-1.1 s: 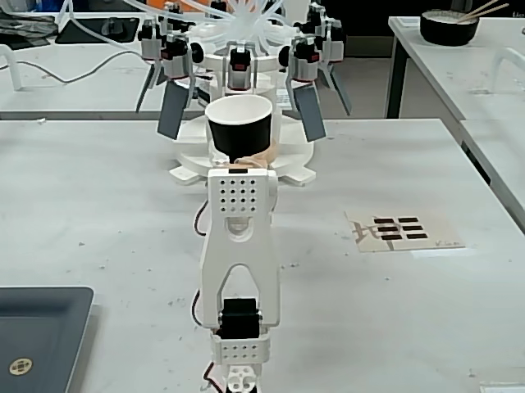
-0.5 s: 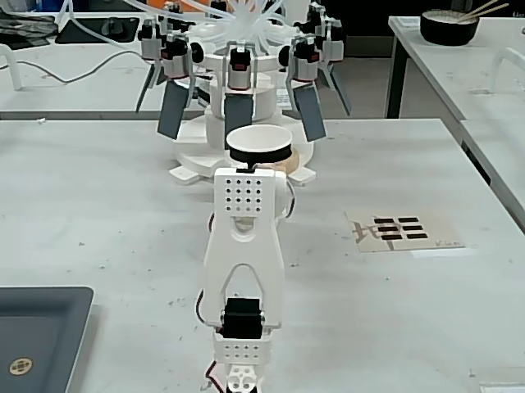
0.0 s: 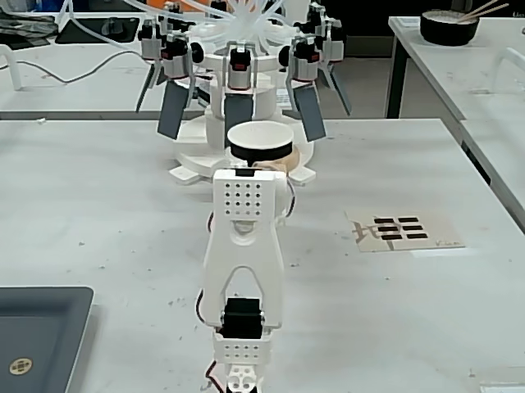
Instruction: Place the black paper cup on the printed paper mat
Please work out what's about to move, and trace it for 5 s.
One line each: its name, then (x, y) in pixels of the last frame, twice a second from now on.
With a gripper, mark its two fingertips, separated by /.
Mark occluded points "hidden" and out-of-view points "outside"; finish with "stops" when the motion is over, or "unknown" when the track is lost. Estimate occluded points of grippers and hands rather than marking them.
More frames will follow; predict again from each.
black paper cup: (259, 165) (259, 165) (258, 174) (262, 180) (288, 184) (322, 183) (354, 179) (386, 175) (400, 179) (408, 184) (407, 187)
gripper: (270, 154)/(262, 154) (268, 154)/(262, 153) (267, 164)/(261, 163) (266, 172)/(260, 172) (297, 178)/(291, 178) (341, 173)/(335, 172) (375, 164)/(370, 163) (396, 165)/(391, 163) (409, 163)/(404, 162) (414, 173)/(409, 171) (412, 185)/(407, 184)

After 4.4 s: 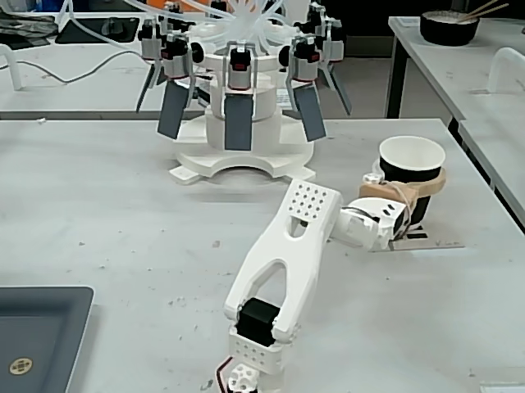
gripper: (415, 171)/(410, 169) (412, 185)/(407, 184) (415, 185)/(396, 178) (431, 207)/(384, 186) (424, 201)/(370, 178) (396, 176)/(342, 155) (332, 135)/(295, 126) (264, 128)/(243, 128) (244, 147)/(224, 148) (243, 130)/(224, 130) (243, 126)/(228, 126)

